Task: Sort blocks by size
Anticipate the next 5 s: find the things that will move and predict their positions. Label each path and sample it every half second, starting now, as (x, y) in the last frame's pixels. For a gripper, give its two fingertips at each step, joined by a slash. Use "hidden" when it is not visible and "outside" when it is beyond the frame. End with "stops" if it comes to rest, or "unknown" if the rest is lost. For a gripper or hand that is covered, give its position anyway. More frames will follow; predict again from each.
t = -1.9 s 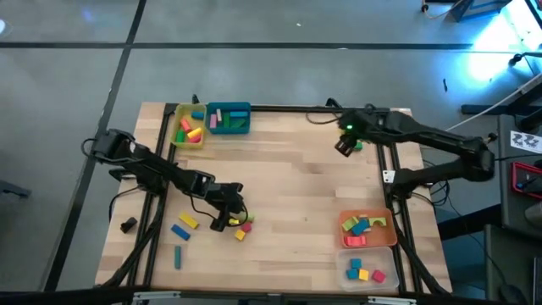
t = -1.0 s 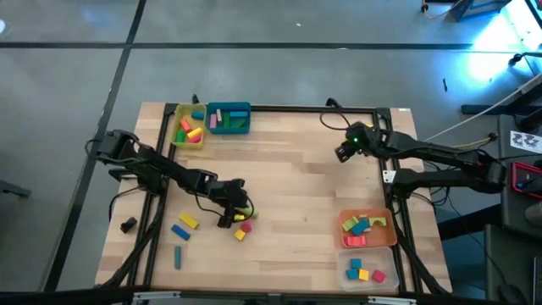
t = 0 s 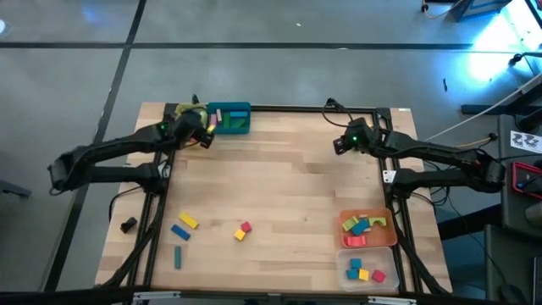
green cube: hidden hidden hidden hidden hidden hidden hidden hidden hidden (344, 222) (349, 243)
robot's left gripper: (197, 121)/(202, 124) (188, 121)/(194, 124) stops
robot's right gripper: (342, 136)/(352, 132) (349, 141)/(359, 139) (353, 145)/(364, 143) (354, 144)/(364, 143) (355, 146)/(365, 144) (356, 148)/(366, 146) (355, 149)/(362, 148) (354, 164)/(360, 162) (336, 185)/(340, 184) (341, 228)/(345, 225) (355, 266)/(358, 262)

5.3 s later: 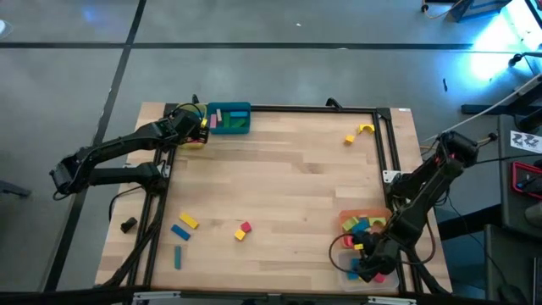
robot's left gripper: (186, 124)/(196, 126) (186, 124)/(196, 126) (186, 124)/(196, 126) (194, 119)/(203, 125) (196, 180)/(196, 189) (189, 205)/(189, 212) (191, 207)/(189, 219) (190, 211)/(185, 223) (192, 214)/(188, 225) (205, 214)/(204, 219) (240, 159)/(241, 163)
robot's right gripper: (363, 276)/(368, 270) (363, 276)/(369, 269) (335, 238)/(338, 230) (324, 191)/(328, 183) (324, 169)/(329, 162) stops

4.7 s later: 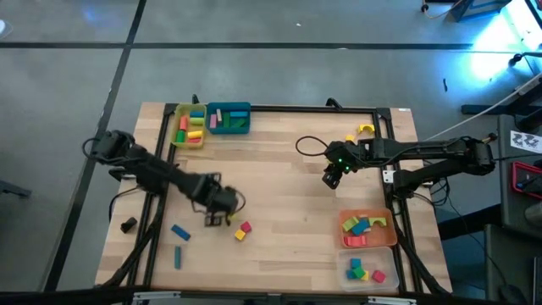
robot's left gripper: (221, 199)/(221, 204) (242, 133)/(243, 137) (228, 111)/(230, 116) (227, 110)/(233, 118) (236, 111)/(241, 119) (236, 111)/(242, 119) (236, 111)/(242, 119) (237, 112)/(243, 120) (248, 114)/(252, 123) (253, 122)/(257, 131) (259, 133)/(263, 143)
robot's right gripper: (324, 170)/(329, 163) (324, 170)/(329, 163) (323, 167)/(328, 160) (328, 148)/(335, 142) (339, 138)/(345, 133) (345, 139)/(350, 134) (347, 140)/(352, 134) (347, 145)/(350, 140) (334, 152)/(337, 147) (323, 197)/(325, 191) (353, 251)/(355, 242)

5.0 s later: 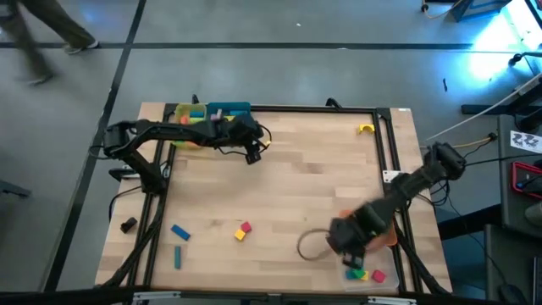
small yellow block: (240, 235) (240, 235) (240, 235) hidden hidden hidden hidden (259, 208) hidden hidden hidden
robot's left gripper: (259, 133)/(263, 143) (257, 162)/(258, 173) (237, 217)/(238, 228) (245, 232)/(241, 243) (242, 229)/(238, 240) (242, 230)/(239, 239) (247, 235)/(245, 242) (261, 185)/(261, 192) (241, 111)/(245, 117) (233, 107)/(237, 113) (233, 109)/(239, 117)
robot's right gripper: (353, 251)/(355, 242) (360, 262)/(364, 250) (355, 258)/(360, 246) (352, 256)/(357, 243) (352, 256)/(356, 243) (351, 257)/(356, 244) (347, 254)/(352, 241) (339, 246)/(343, 232) (338, 244)/(342, 231) (337, 202)/(341, 190) (343, 151)/(347, 140)

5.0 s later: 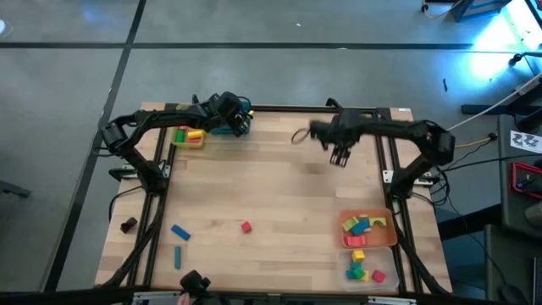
robot's left gripper: (233, 109)/(239, 117) (234, 111)/(240, 118) (234, 110)/(240, 118) (234, 110)/(241, 118) (234, 110)/(241, 118) (237, 113)/(243, 121) (237, 113)/(243, 121) (238, 109)/(244, 117) (242, 115)/(248, 124) (252, 131)/(256, 140) (263, 178)/(262, 189)
robot's right gripper: (343, 151)/(347, 140) (358, 128)/(362, 118) (364, 131)/(367, 121) (362, 133)/(365, 124) (363, 133)/(365, 127) (363, 132)/(364, 130) (363, 128)/(364, 127) (346, 133)/(347, 131) (343, 163)/(343, 162) (351, 196)/(351, 194) (357, 222)/(357, 219)

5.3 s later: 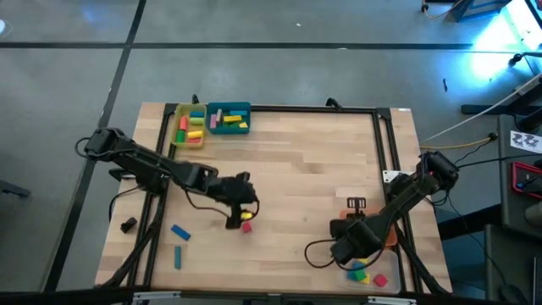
red cube: (246, 227) hidden hidden hidden (280, 213) (293, 199) (297, 192) stops
robot's left gripper: (259, 201)/(257, 213) (251, 217)/(246, 228) (252, 221)/(246, 230) (250, 223)/(244, 231) (275, 218)/(273, 224) (300, 191)/(299, 199) (301, 187)/(299, 195) (303, 184)/(302, 192) (303, 187)/(302, 196) stops
robot's right gripper: (352, 225)/(352, 222) (352, 227)/(353, 220) (352, 228)/(353, 219) (352, 229)/(352, 219) (345, 216)/(346, 207) (340, 183)/(345, 174) (329, 184)/(331, 179) (307, 190)/(306, 183) (303, 194)/(302, 186) stops

